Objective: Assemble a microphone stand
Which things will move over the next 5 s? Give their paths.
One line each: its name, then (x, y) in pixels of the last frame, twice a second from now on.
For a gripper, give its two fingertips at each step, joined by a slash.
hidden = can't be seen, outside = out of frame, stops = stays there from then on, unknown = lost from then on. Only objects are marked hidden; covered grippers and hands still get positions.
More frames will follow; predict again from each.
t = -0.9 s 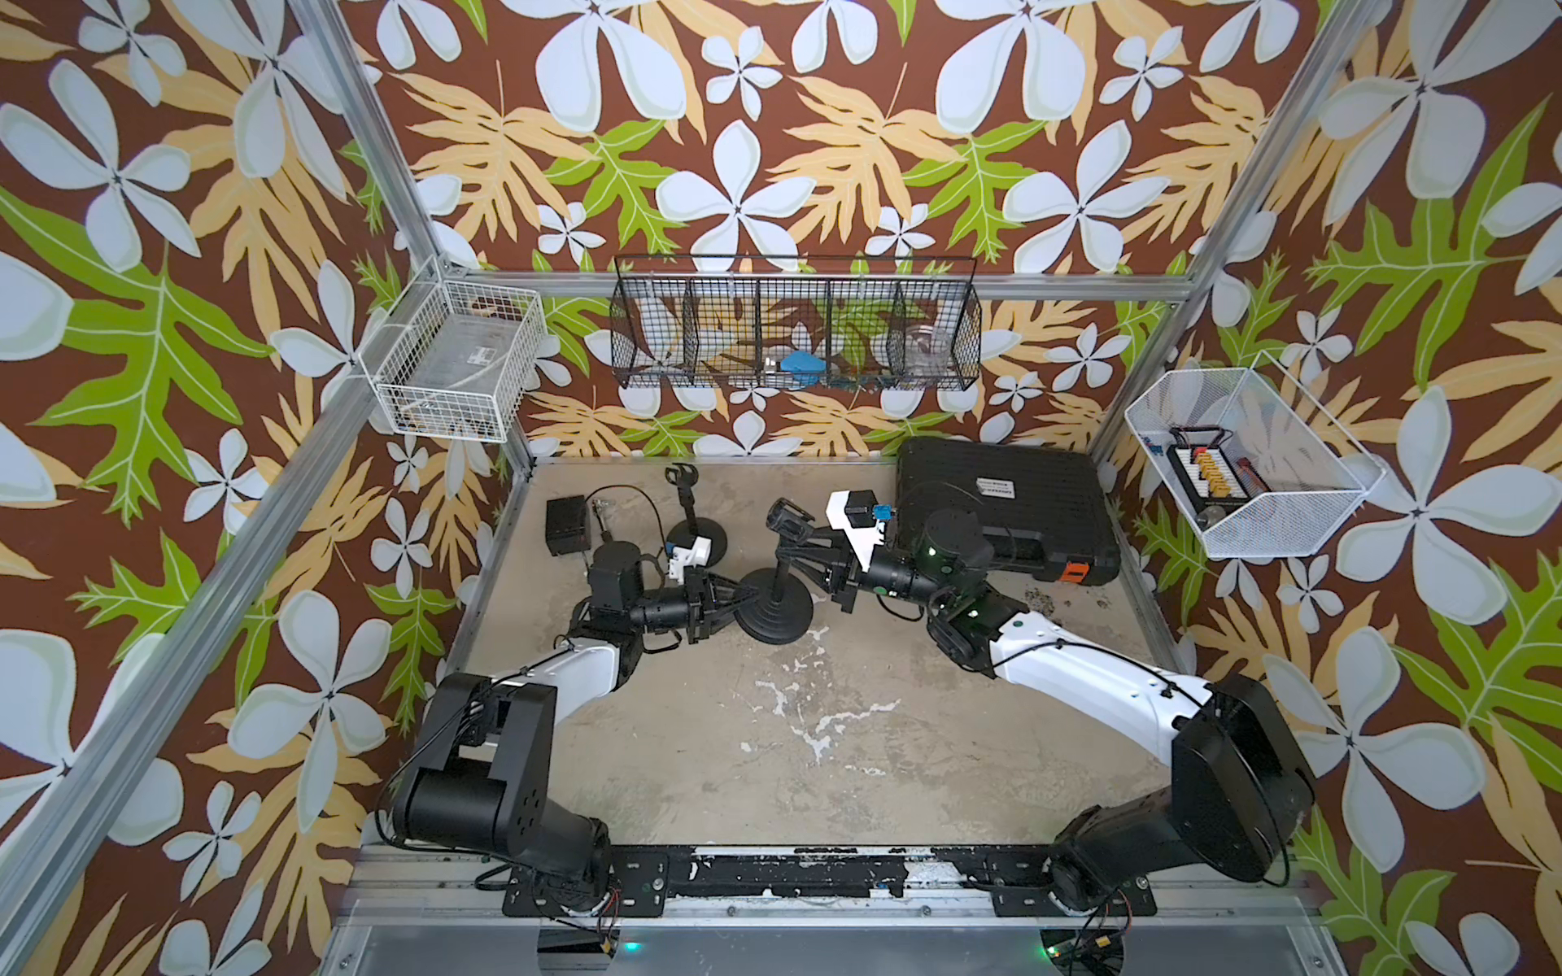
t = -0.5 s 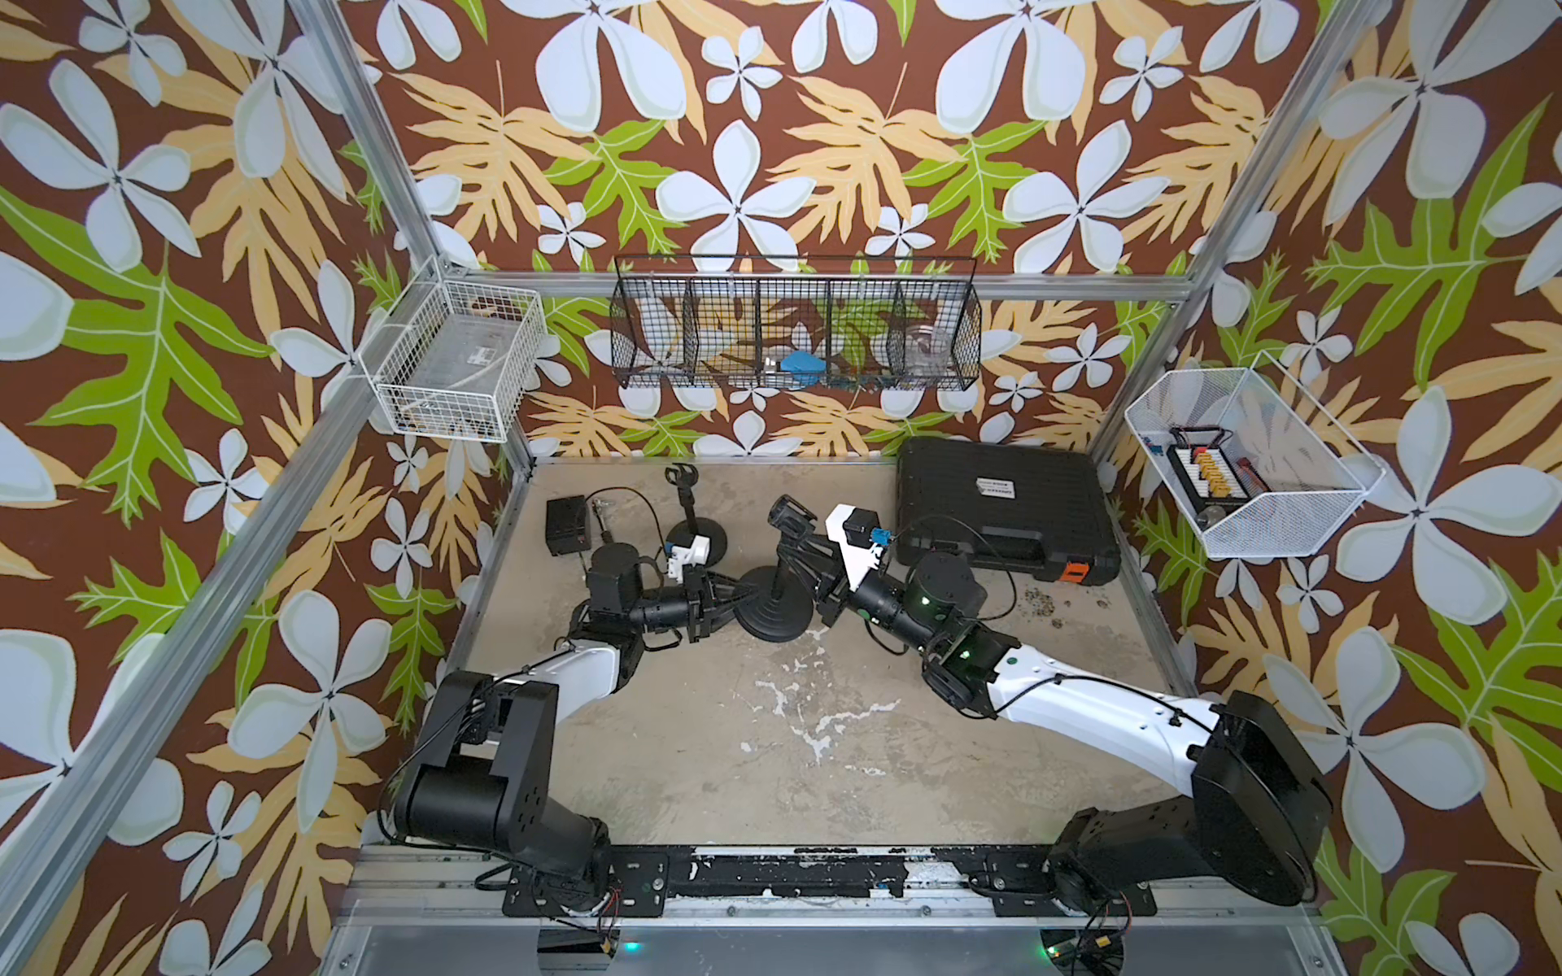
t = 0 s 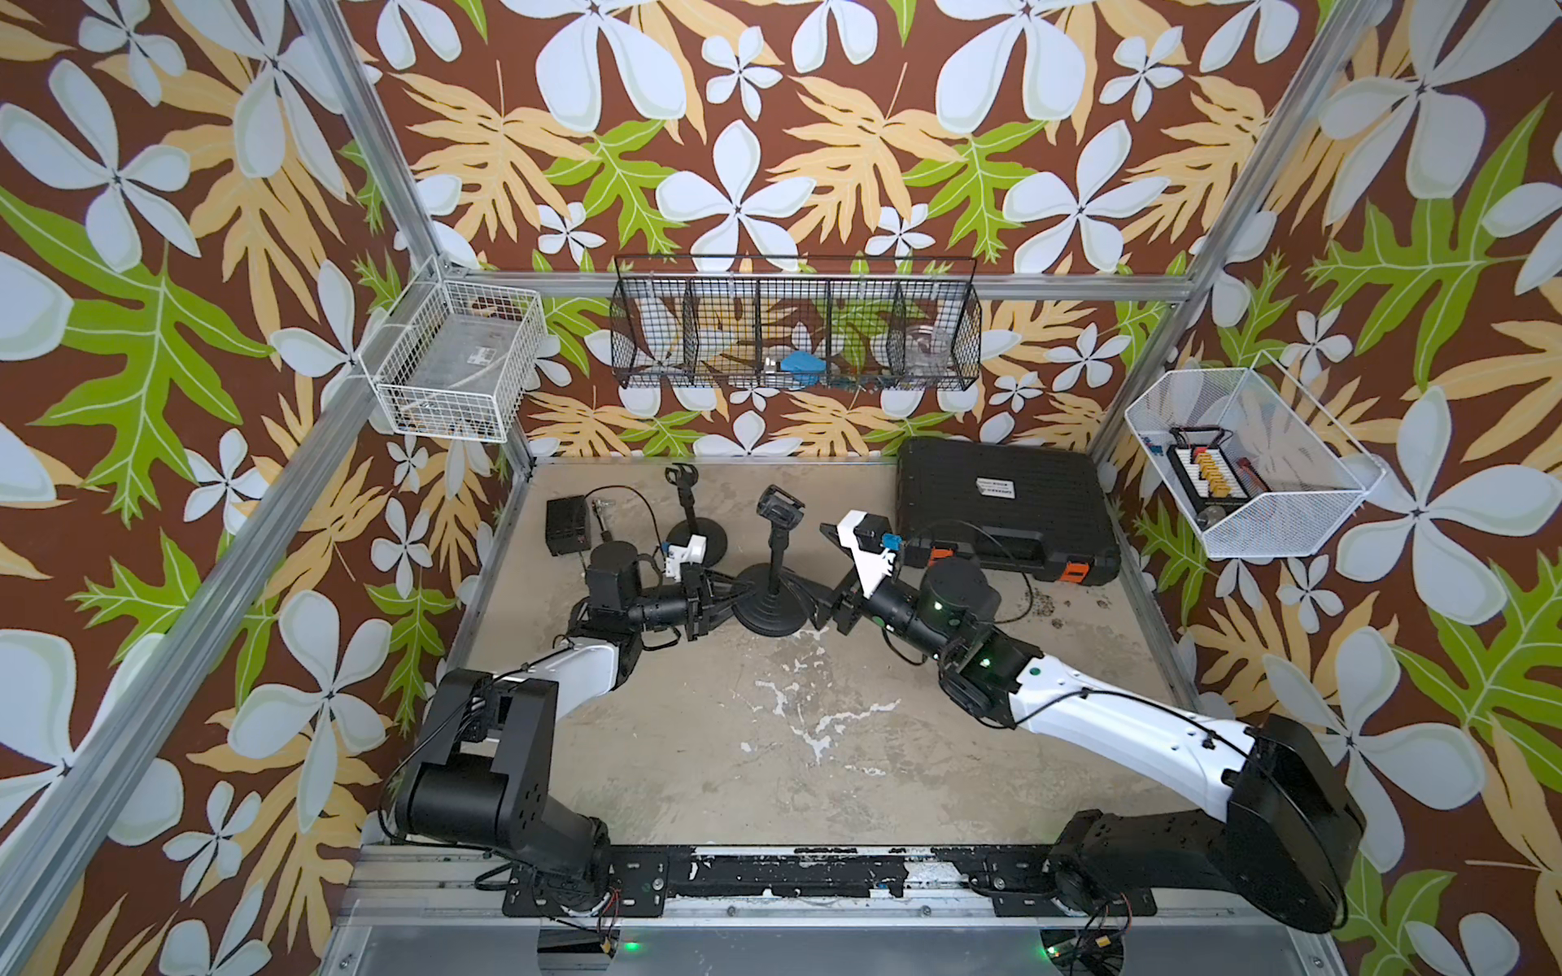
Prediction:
black microphone stand with clip: (774, 573) (776, 547) (780, 513) (777, 523) (777, 544) (783, 556) (787, 567) (780, 570) stops
robot's left gripper: (755, 594)/(756, 587) (763, 573)/(762, 565) (768, 543)/(766, 536) (744, 542)/(748, 536) (754, 576)/(757, 570) (763, 584)/(766, 578) (770, 589)/(772, 582) (765, 600)/(772, 585) (738, 595)/(751, 582) (655, 592)/(674, 581) (600, 599)/(644, 591)
robot's right gripper: (781, 570)/(820, 529) (837, 616)/(877, 587) (855, 611)/(895, 585) (869, 610)/(912, 587) (878, 616)/(916, 595) (879, 614)/(917, 592) (883, 614)/(922, 593) (886, 614)/(926, 595) (896, 610)/(938, 591) (976, 589)/(1029, 588) (990, 592)/(1051, 590)

